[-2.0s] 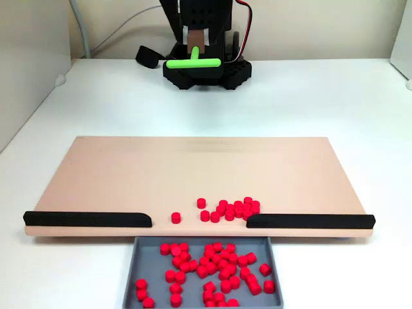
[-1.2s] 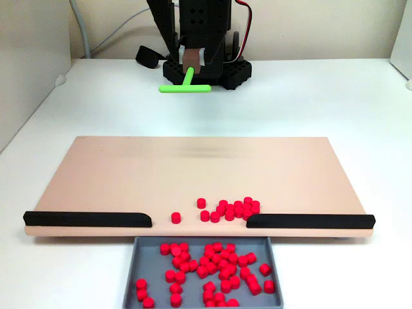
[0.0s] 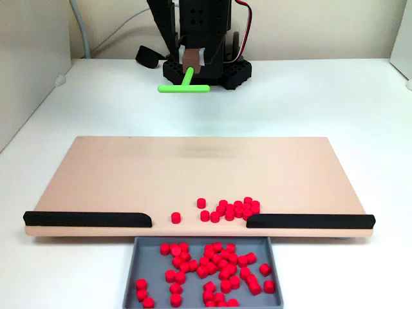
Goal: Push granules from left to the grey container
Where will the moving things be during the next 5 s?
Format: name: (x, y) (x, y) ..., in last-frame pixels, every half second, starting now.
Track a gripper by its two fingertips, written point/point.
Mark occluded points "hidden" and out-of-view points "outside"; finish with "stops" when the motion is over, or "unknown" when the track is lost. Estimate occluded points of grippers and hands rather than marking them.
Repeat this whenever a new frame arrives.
green T-shaped pusher with brown handle: (187, 73) (205, 71) (240, 91) (274, 112) (293, 139) (307, 162) (304, 170) (304, 178) (297, 189) (292, 194) (289, 196)
black robot gripper: (180, 61)/(203, 63) (203, 58)/(225, 61) (247, 74)/(267, 82) (291, 89)/(308, 104) (316, 118)/(329, 135) (334, 142)/(345, 162) (330, 150)/(341, 171) (331, 158)/(342, 179) (324, 169)/(334, 191) (319, 176)/(329, 199) (317, 177)/(326, 201)

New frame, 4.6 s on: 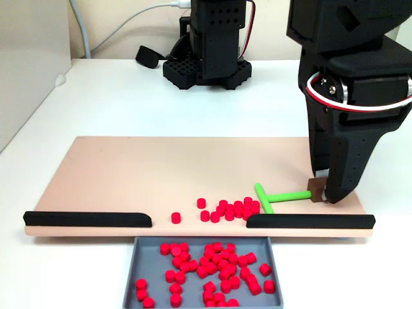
green T-shaped pusher with brown handle: (291, 196) (289, 196) (286, 196) (282, 197) (277, 198) (271, 200) (268, 201) (265, 202) (261, 204) (258, 205) (253, 206)
cluster of red granules: (232, 210) (232, 210) (232, 210) (230, 210) (227, 211) (224, 212) (221, 212) (219, 212) (216, 212) (214, 212) (210, 212)
black robot gripper: (319, 177)/(328, 200) (316, 177)/(326, 201) (314, 178)/(323, 201) (310, 178)/(320, 202) (305, 180)/(314, 204) (299, 181)/(308, 204) (295, 181)/(304, 205) (293, 181)/(302, 205) (289, 182)/(298, 206) (285, 183)/(295, 207) (280, 183)/(290, 207)

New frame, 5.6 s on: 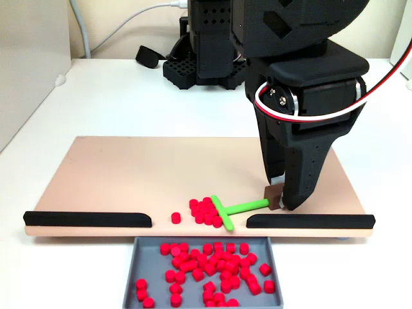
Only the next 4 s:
green T-shaped pusher with brown handle: (247, 207) (267, 191) (292, 123) (263, 62) (217, 82) (196, 97) (193, 98) (192, 101) (191, 103)
black robot gripper: (274, 184)/(285, 208) (291, 168)/(305, 191) (304, 104)/(324, 118) (258, 52)/(281, 54) (206, 72)/(230, 73) (187, 85)/(210, 86) (183, 86)/(206, 87) (181, 89)/(205, 89) (180, 90)/(204, 91)

